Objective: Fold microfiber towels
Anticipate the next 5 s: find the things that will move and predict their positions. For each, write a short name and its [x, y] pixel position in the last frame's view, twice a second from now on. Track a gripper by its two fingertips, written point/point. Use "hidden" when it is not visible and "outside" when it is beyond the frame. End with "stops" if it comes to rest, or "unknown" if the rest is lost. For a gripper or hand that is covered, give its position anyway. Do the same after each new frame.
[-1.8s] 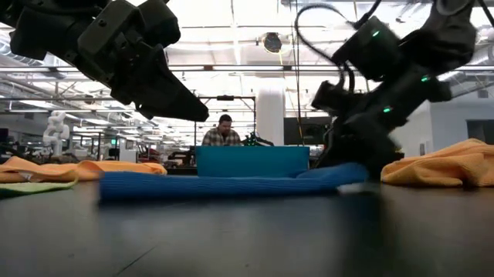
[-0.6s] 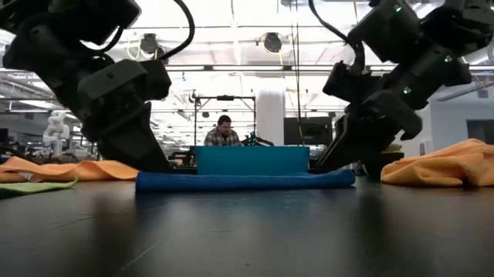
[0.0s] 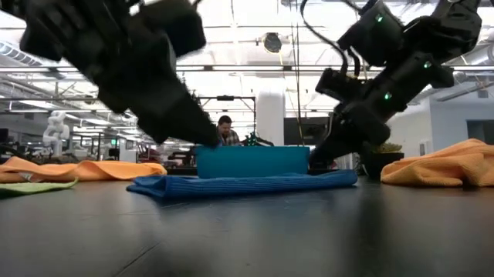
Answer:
left gripper: [216, 147]/[221, 141] [190, 148]/[195, 142] [145, 169]/[160, 163] [131, 179]/[149, 167] [121, 190]/[146, 172] [126, 190]/[141, 179] [131, 191]/[136, 185] [142, 192]/[147, 185] [139, 192]/[158, 173] [141, 189]/[158, 172] [145, 187]/[157, 175]
right gripper: [312, 163]/[308, 159] [306, 127]/[303, 122] [303, 112]/[299, 106] [301, 113]/[298, 107] [299, 114]/[296, 108] [294, 129]/[291, 123] [289, 144]/[285, 137] [285, 122]/[281, 116] [285, 121]/[281, 114] [286, 114]/[282, 107] [287, 105]/[283, 97]

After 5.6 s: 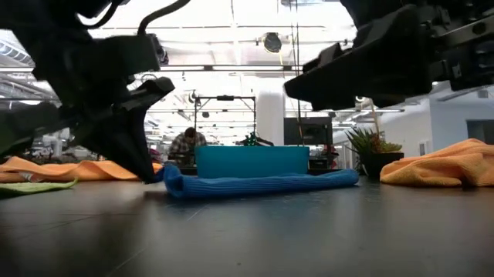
blue microfiber towel: [248, 185] [248, 185] [248, 185] [249, 185] [246, 182] [241, 174] [241, 165] [249, 158] [252, 158] [278, 139] [311, 127]
left gripper: [150, 183]/[154, 178] [151, 182]/[156, 176] [153, 180]/[158, 174] [155, 179]/[160, 173] [148, 180]/[161, 168] [141, 176]/[166, 153] [156, 177]/[176, 148] [170, 193]/[182, 161] [170, 190]/[177, 178] [171, 130]/[179, 121] [191, 72]/[200, 64]
right gripper: [288, 95]/[284, 85] [250, 138]/[246, 124] [212, 181]/[208, 163] [200, 197]/[196, 183] [205, 183]/[203, 175] [212, 155]/[209, 147] [226, 133]/[222, 125] [246, 116]/[243, 109] [260, 117]/[256, 109] [355, 93]/[348, 81] [437, 70]/[427, 54]

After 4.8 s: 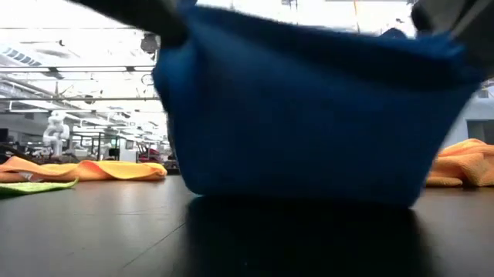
blue microfiber towel: [307, 114] [316, 146] [303, 170] [299, 175] [294, 177] [292, 179] [290, 181] stops
left gripper: [179, 45]/[188, 35] [208, 114]/[218, 107] [226, 155]/[232, 149] [226, 171]/[232, 166] [224, 171]/[230, 166] [225, 163]/[233, 157] [227, 154]/[235, 148] [231, 150]/[242, 142] [240, 158]/[257, 144] [236, 188]/[252, 164] [230, 202]/[245, 174]
right gripper: [465, 62]/[453, 42] [395, 83]/[388, 72] [342, 141]/[338, 134] [327, 149]/[323, 143] [321, 148]/[317, 143] [322, 138]/[319, 133] [323, 129]/[320, 123] [329, 118]/[326, 111] [344, 106]/[340, 97] [359, 149]/[337, 134] [368, 192]/[332, 170]

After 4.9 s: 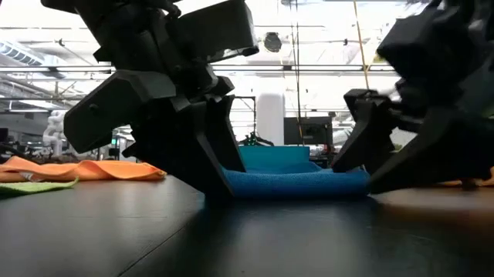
blue microfiber towel: [289, 182] [289, 182] [288, 182] [284, 179] [275, 165] [270, 145] [264, 125] [258, 110] [250, 117] [247, 122] [249, 124]
left gripper: [229, 202]/[245, 174] [232, 199]/[243, 176] [233, 197]/[240, 182] [233, 190]/[239, 180] [230, 165]/[236, 155] [232, 138]/[236, 130] [233, 111]/[237, 104] [233, 90]/[237, 85] [226, 96]/[230, 91] [225, 99]/[229, 95] [227, 101]/[231, 97]
right gripper: [370, 191]/[333, 169] [360, 195]/[330, 171] [355, 194]/[333, 173] [347, 190]/[339, 173] [337, 169]/[333, 161] [321, 138]/[318, 130] [306, 106]/[303, 100] [291, 83]/[288, 78] [281, 96]/[277, 92] [276, 102]/[273, 98] [276, 103]/[273, 99]

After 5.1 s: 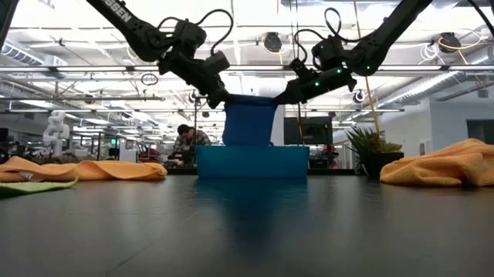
blue microfiber towel: [249, 125] [252, 139] [252, 142] [249, 120] [252, 133] [254, 148] [256, 159] [257, 163] stops
left gripper: [228, 102]/[232, 98] [231, 119]/[235, 115] [230, 120]/[234, 115] [231, 102]/[235, 98] [230, 114]/[234, 110] [229, 133]/[233, 128] [230, 145]/[236, 140] [233, 134]/[240, 129] [236, 114]/[241, 107] [237, 97]/[242, 90] [237, 85]/[240, 78]
right gripper: [276, 103]/[272, 99] [280, 122]/[277, 118] [281, 127]/[278, 122] [277, 102]/[274, 99] [278, 112]/[275, 108] [280, 128]/[276, 124] [280, 141]/[276, 138] [286, 131]/[283, 127] [298, 106]/[294, 102] [309, 92]/[305, 87] [318, 92]/[315, 88]

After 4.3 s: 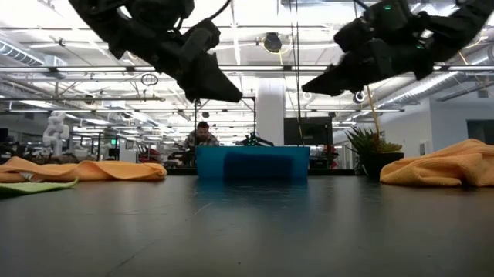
orange microfiber towel: [449, 166] [449, 166] [449, 166] [449, 166] [449, 166] [449, 166] [443, 166] [434, 166] [365, 145] [347, 122] [328, 99]
left gripper: [238, 102]/[242, 95] [237, 90]/[241, 83] [236, 78]/[240, 71] [235, 70]/[238, 62] [234, 73]/[238, 65] [233, 76]/[237, 68] [235, 75]/[239, 66] [235, 75]/[239, 66] [255, 66]/[260, 52] [254, 71]/[259, 57] [253, 76]/[259, 62]
right gripper: [305, 92]/[301, 87] [315, 92]/[311, 87] [324, 93]/[320, 88] [338, 100]/[334, 95] [367, 132]/[362, 128] [396, 164]/[390, 160] [382, 165]/[377, 161] [374, 159]/[369, 155] [317, 68]/[313, 64] outside outside

